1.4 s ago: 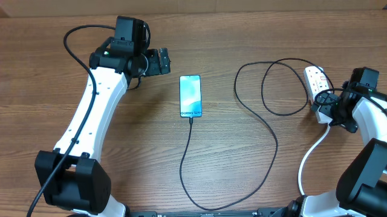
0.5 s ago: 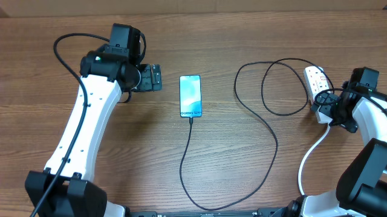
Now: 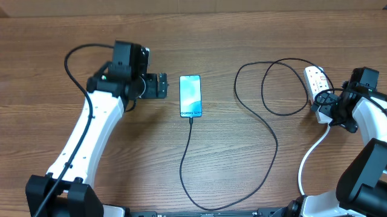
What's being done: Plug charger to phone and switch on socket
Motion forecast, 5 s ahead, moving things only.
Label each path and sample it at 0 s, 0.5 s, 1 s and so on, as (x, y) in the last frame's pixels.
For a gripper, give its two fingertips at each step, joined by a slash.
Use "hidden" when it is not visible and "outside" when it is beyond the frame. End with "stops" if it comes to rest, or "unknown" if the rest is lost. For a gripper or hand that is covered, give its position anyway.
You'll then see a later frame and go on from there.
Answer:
robot's left gripper: (135, 85)/(165, 85) (150, 83)/(176, 87) (150, 91)/(176, 98) (149, 96)/(175, 104) (146, 105)/(173, 113) (142, 117)/(169, 127) (136, 123)/(164, 132) (120, 128)/(150, 132) (110, 127)/(142, 129) stops

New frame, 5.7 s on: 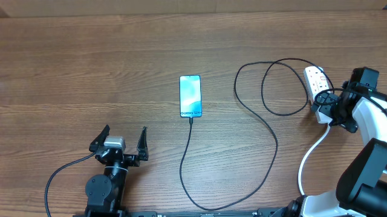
robot's right gripper: (316, 107)/(342, 122) (317, 106)/(343, 121) (345, 84)/(378, 103) (342, 85)/(374, 103) (307, 79)/(341, 89) (275, 88)/(304, 91) (259, 110)/(285, 108) (258, 115)/(283, 113) (258, 125)/(283, 122) (259, 129)/(285, 126) (262, 129)/(289, 124)

